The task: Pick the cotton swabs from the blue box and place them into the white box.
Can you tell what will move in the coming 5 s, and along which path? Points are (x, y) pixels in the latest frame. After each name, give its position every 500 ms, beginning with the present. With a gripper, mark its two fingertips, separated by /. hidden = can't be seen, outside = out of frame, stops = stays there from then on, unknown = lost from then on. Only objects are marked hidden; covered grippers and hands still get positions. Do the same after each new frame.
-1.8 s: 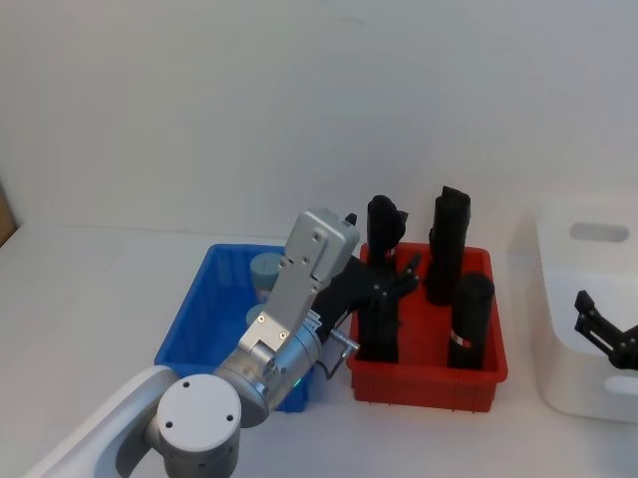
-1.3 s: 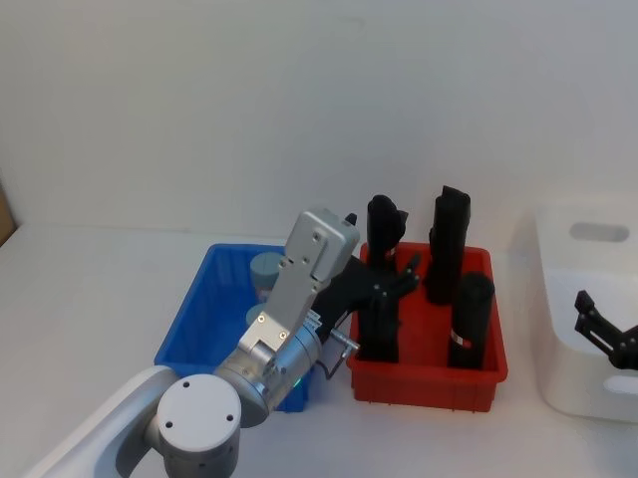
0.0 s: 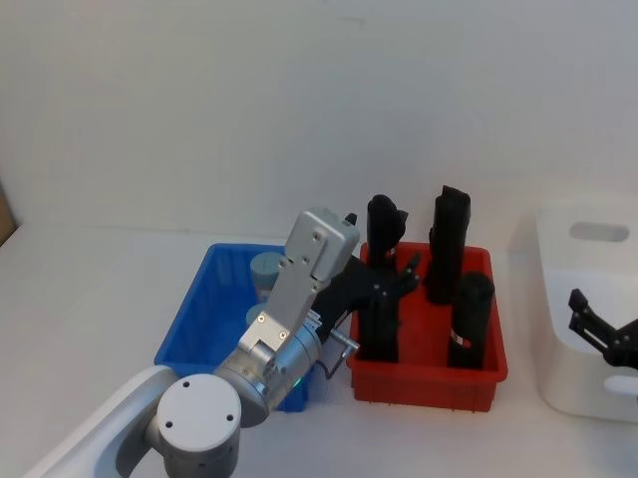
black roll with red label: (471, 323) (471, 323) (471, 323) (471, 323) (471, 323) (471, 323) (471, 322) (475, 302) (510, 255) (585, 209) (621, 237)
robot's right gripper: (575, 296)/outside (532, 307)/(595, 280) (487, 326)/(542, 294) (460, 322)/(515, 294) (443, 315)/(498, 288) (437, 304)/(486, 280) (447, 295)/(471, 283) (453, 276)/(474, 267) (489, 193)/(511, 186) (588, 129)/(613, 125) outside

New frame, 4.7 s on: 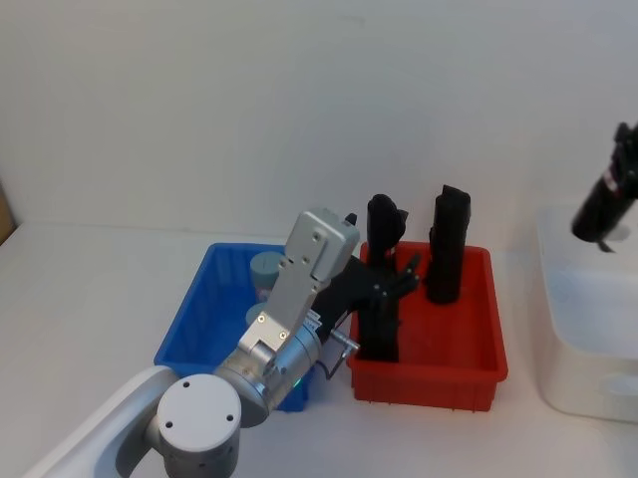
black roll with red label: (615, 191) (624, 268) (630, 316) (629, 320) stops
robot's left gripper: (352, 224)/(412, 261) (352, 224)/(412, 261) (352, 224)/(412, 261) (351, 224)/(411, 261) (299, 219)/(362, 251) (236, 249)/(300, 271) (230, 292)/(289, 311) (231, 307)/(287, 325) (235, 315)/(289, 333) (233, 315)/(287, 333) (242, 317)/(277, 329)
robot's right gripper: (621, 133)/outside outside (621, 218)/outside (609, 231)/outside stops

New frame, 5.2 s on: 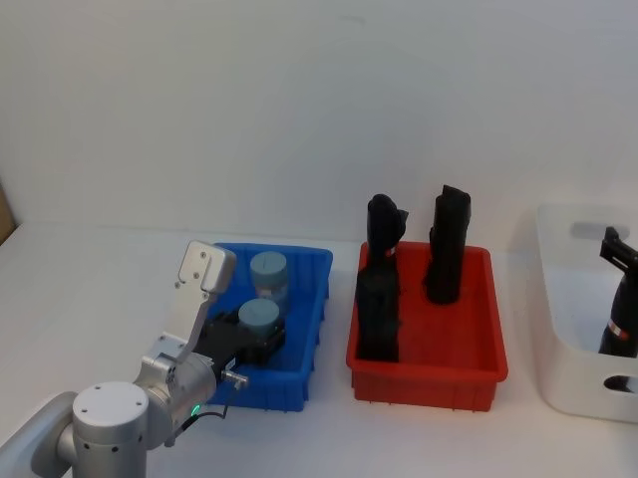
cotton swab jar with light blue lid: (260, 332) (268, 311) (296, 255) (324, 200) (375, 145) (412, 125) (429, 133) (447, 141) (465, 149) (469, 157) (470, 162)
robot's left gripper: (241, 317)/(277, 329) (249, 295)/(285, 309) (269, 241)/(307, 258) (302, 177)/(343, 198) (349, 123)/(394, 150) (386, 103)/(431, 132) (417, 111)/(461, 139) (433, 120)/(476, 147) (439, 127)/(482, 154) (444, 133)/(487, 161) (446, 139)/(488, 166)
robot's right gripper: (608, 235)/outside (608, 235)/outside (605, 227)/outside (563, 179)/(633, 163) (539, 172)/(608, 149) (517, 197)/(583, 164) (494, 206)/(559, 163) (475, 211)/(538, 161) (467, 208)/(531, 158) (457, 203)/(521, 153) (450, 198)/(513, 148)

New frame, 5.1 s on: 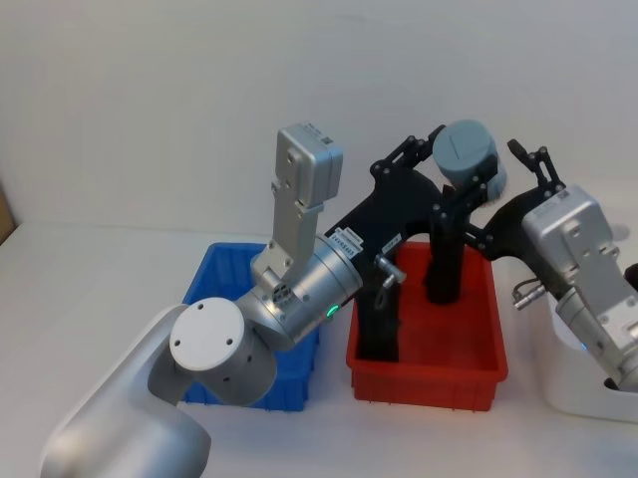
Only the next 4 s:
cotton swab jar with light blue lid: (470, 162) (469, 162) (466, 163) (464, 164) (501, 147) (576, 106) (620, 90) (636, 97) (605, 279)
robot's left gripper: (446, 139)/(488, 166) (445, 139)/(487, 167) (445, 139)/(487, 166) (441, 136)/(492, 170) (434, 133)/(497, 175) stops
robot's right gripper: (448, 198)/(512, 148) (443, 198)/(500, 151) (449, 191)/(490, 158) (447, 191)/(487, 159) (475, 174)/(515, 143) (555, 125)/(598, 99) (612, 104)/outside (618, 122)/outside (598, 158)/outside

